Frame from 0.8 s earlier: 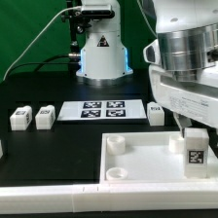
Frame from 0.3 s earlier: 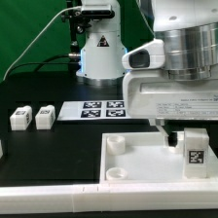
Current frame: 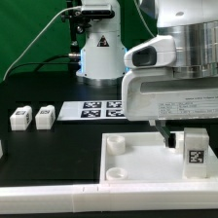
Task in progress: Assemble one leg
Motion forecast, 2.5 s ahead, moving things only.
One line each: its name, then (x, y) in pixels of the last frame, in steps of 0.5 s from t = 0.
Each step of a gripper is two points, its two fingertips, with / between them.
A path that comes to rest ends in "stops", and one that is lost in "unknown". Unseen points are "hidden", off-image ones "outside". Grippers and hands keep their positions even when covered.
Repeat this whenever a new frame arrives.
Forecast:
gripper: (176, 146)/outside (186, 146)/(208, 147) (189, 143)/(203, 149) (198, 142)/(199, 152) (198, 138)/(198, 157) (205, 127)/(205, 144)

